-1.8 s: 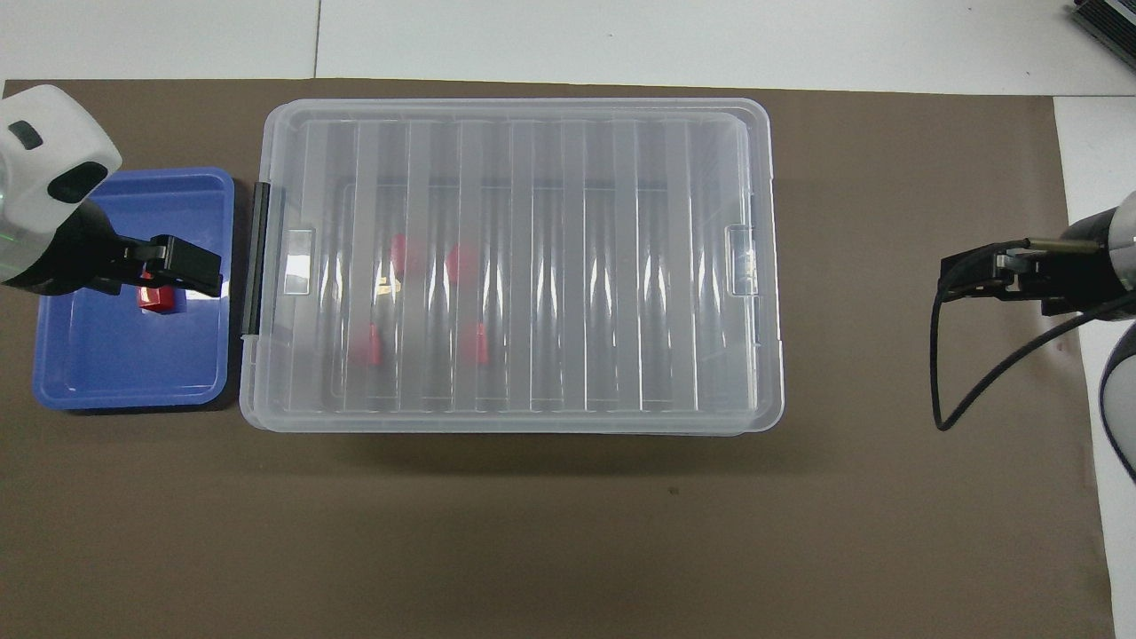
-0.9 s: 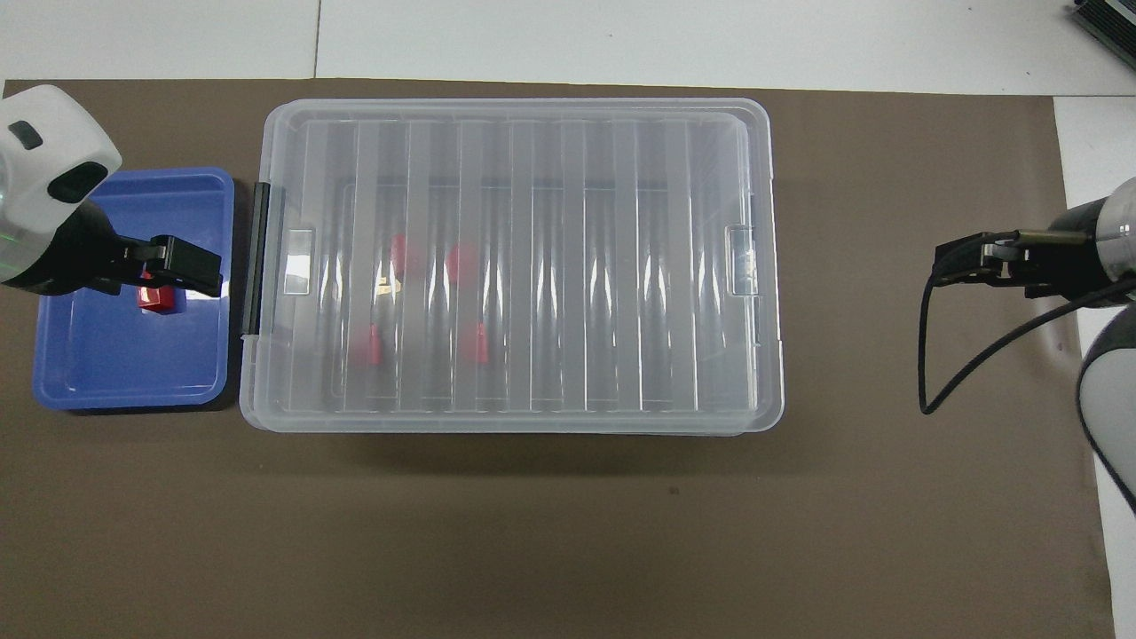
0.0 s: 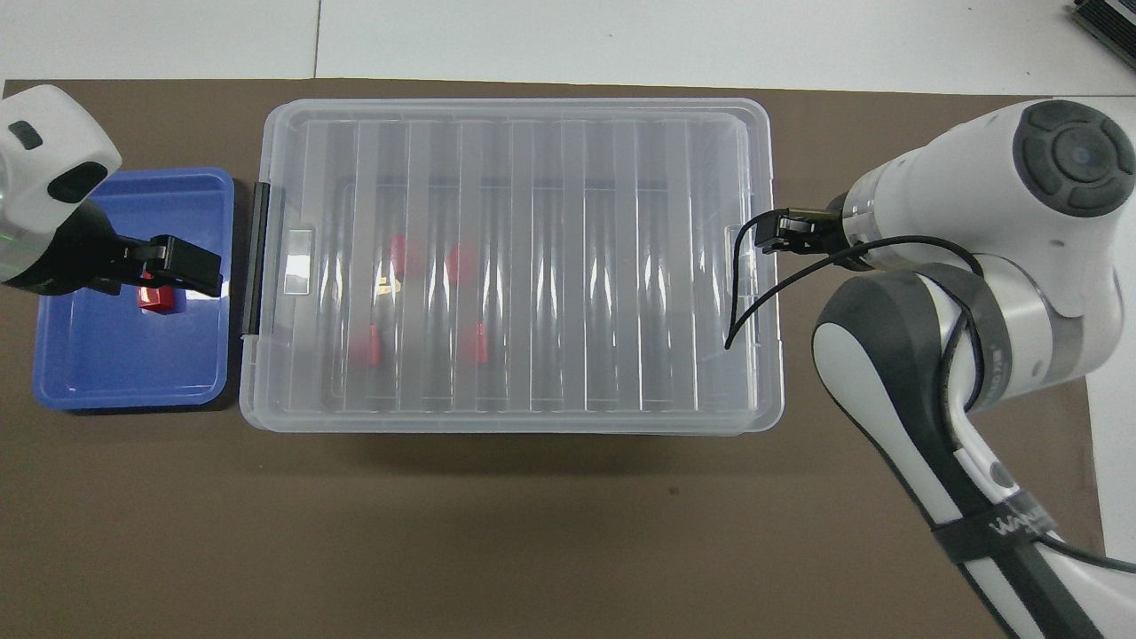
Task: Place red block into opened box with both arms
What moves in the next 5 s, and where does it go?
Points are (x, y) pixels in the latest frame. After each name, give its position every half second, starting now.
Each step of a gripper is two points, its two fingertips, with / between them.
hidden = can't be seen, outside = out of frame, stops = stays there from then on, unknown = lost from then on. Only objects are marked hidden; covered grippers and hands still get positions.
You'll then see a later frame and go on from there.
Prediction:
clear plastic lid: (515, 264) (515, 264) (526, 264) (546, 264) (614, 266) (679, 268) (713, 270) (719, 271) stops
robot's left gripper: (210, 282)/(115, 281) (210, 282)/(115, 281) (210, 282)/(115, 281) (210, 282)/(115, 281) (210, 282)/(115, 281) (210, 282)/(115, 281) (210, 282)/(115, 281) (210, 282)/(115, 281) (206, 284)/(111, 284) (95, 263)/(7, 261) (169, 278)/(95, 278)
robot's right gripper: (835, 254)/(770, 244) (816, 260)/(757, 252) (817, 271)/(756, 265) (846, 267)/(784, 270) (909, 258)/(847, 272) (970, 252)/(910, 277) (1001, 252)/(941, 281) (1010, 252)/(951, 282) (1016, 253)/(956, 284) (1029, 270)/(958, 300) (1031, 283)/(942, 281)

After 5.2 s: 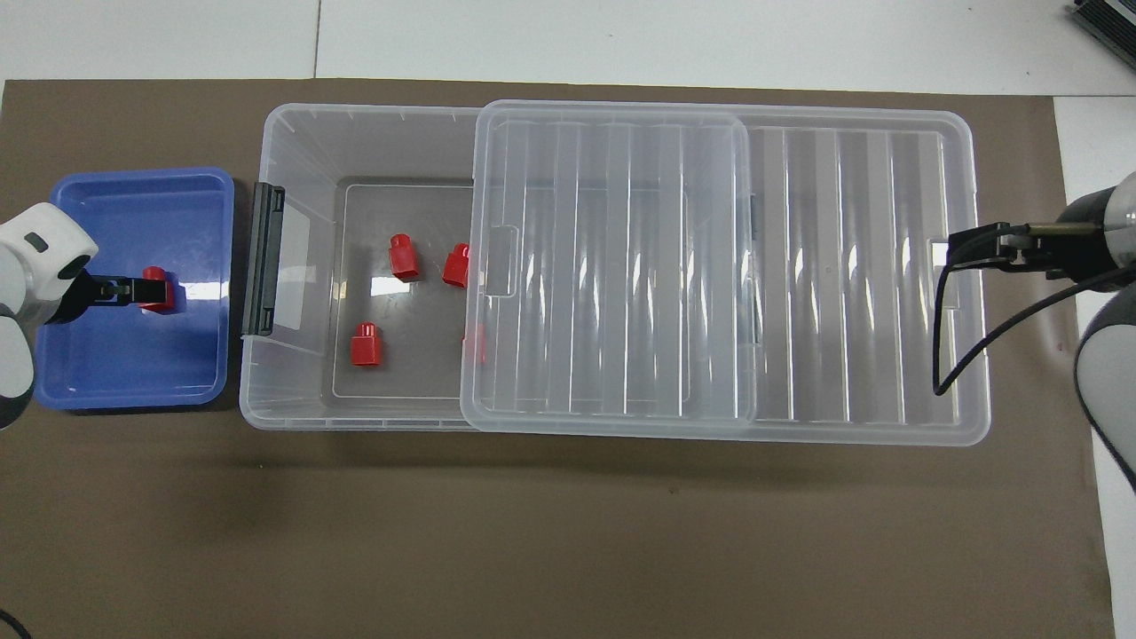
red block: (156, 291) (156, 291) (156, 291) (154, 293) (117, 269) (363, 242) (400, 281) (401, 317) (411, 337) stops
robot's left gripper: (156, 289)/(84, 290) (195, 294)/(132, 298) (191, 292)/(133, 297) (168, 299)/(144, 301) (132, 262)/(103, 272) (393, 229)/(366, 246) (410, 272)/(387, 285) (408, 311)/(385, 320) (416, 334)/(394, 343) (428, 338)/(406, 346) (427, 338)/(404, 346)
robot's right gripper: (1048, 267)/(954, 260) (1075, 290)/(974, 280) (1068, 297)/(969, 286) (1059, 295)/(962, 285) (1058, 295)/(961, 285) (1059, 295)/(962, 286) (1058, 296)/(962, 286) (1058, 289)/(962, 279) (1055, 268)/(981, 257) (1029, 251)/(1027, 250) (1027, 240)/(1026, 240)

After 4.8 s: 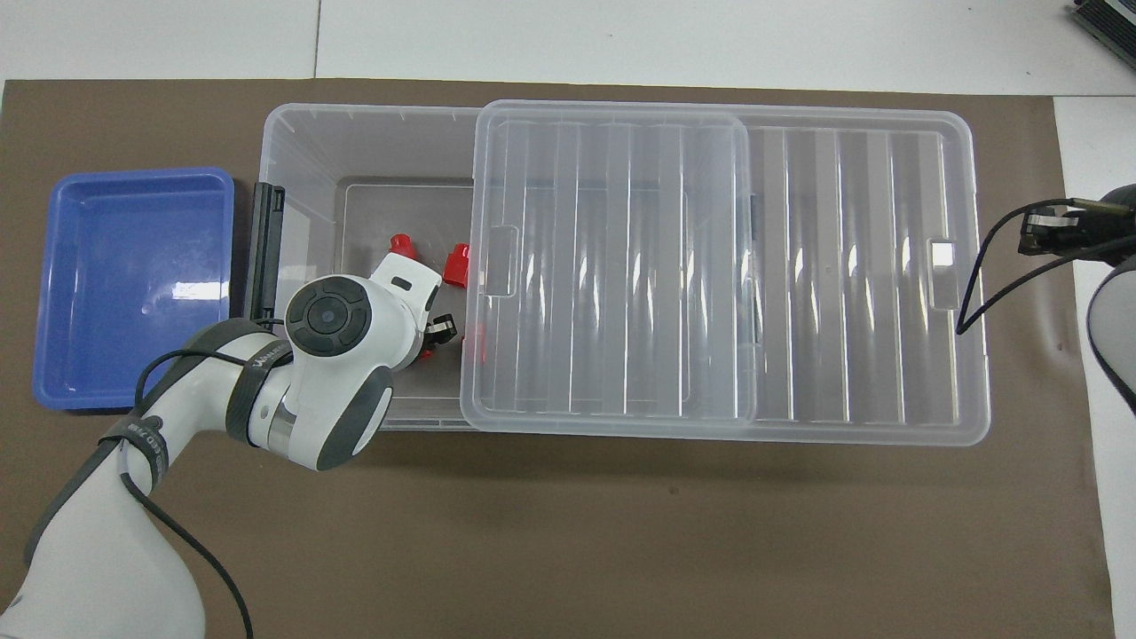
clear plastic lid: (724, 272) (724, 272) (724, 272) (724, 272) (724, 272) (724, 272) (724, 272) (724, 272) (702, 270) (641, 268) (580, 266)
robot's left gripper: (429, 338)/(405, 346) (422, 334)/(398, 342) (419, 329)/(395, 337) (422, 337)/(400, 345) (428, 335)/(396, 346) (433, 329)/(386, 345) (406, 309)/(345, 331) (266, 284)/(176, 303) (106, 297)/(7, 312) (91, 300)/outside (92, 293)/outside
robot's right gripper: (1027, 244)/(1026, 244) (1021, 242)/(1021, 242) (1010, 246)/(1010, 246) (1010, 247)/(1009, 247) (1010, 247)/(1009, 247) (1010, 247)/(1009, 247) (1010, 247)/(1009, 247) (1005, 248)/(1004, 248) (968, 244)/(967, 244) (893, 243)/(892, 243) (840, 254)/(839, 254)

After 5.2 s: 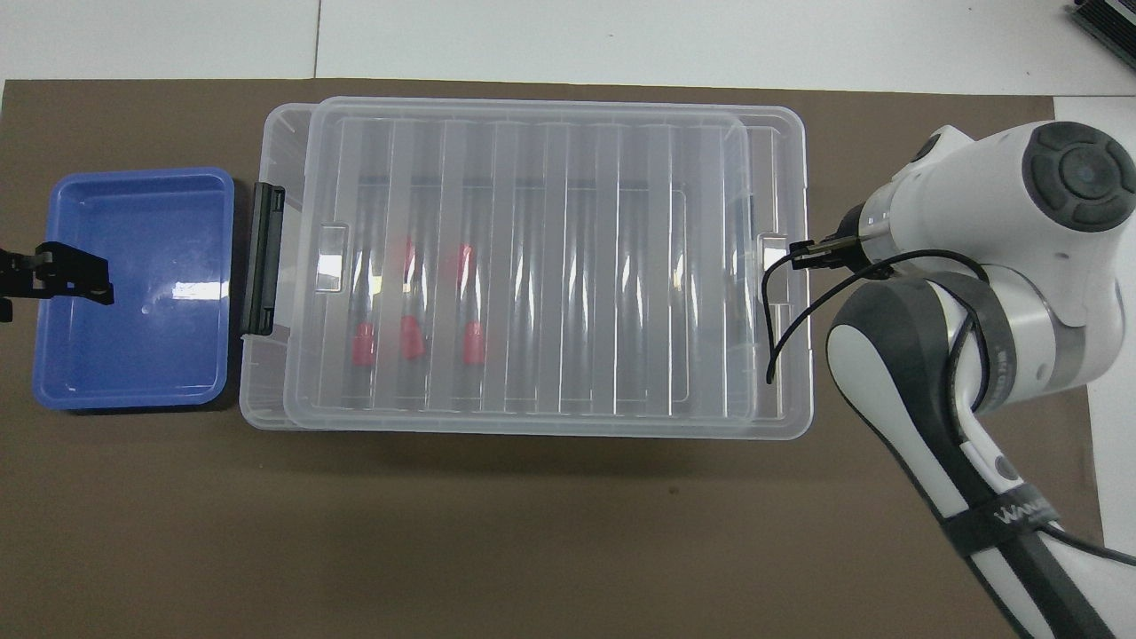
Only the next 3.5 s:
clear plastic lid: (554, 266) (527, 266) (513, 266) stops
robot's left gripper: (99, 292)/(4, 309) (44, 271)/outside (56, 276)/outside (75, 282)/outside (134, 282)/(35, 294) (128, 282)/(28, 295) stops
robot's right gripper: (815, 258)/(814, 258) (787, 265)/(786, 265) (780, 266)/(779, 266) (841, 255)/(840, 255) (939, 270)/(893, 264) (1059, 279)/(961, 261) (1068, 295)/(969, 276) (1071, 305)/(971, 286)

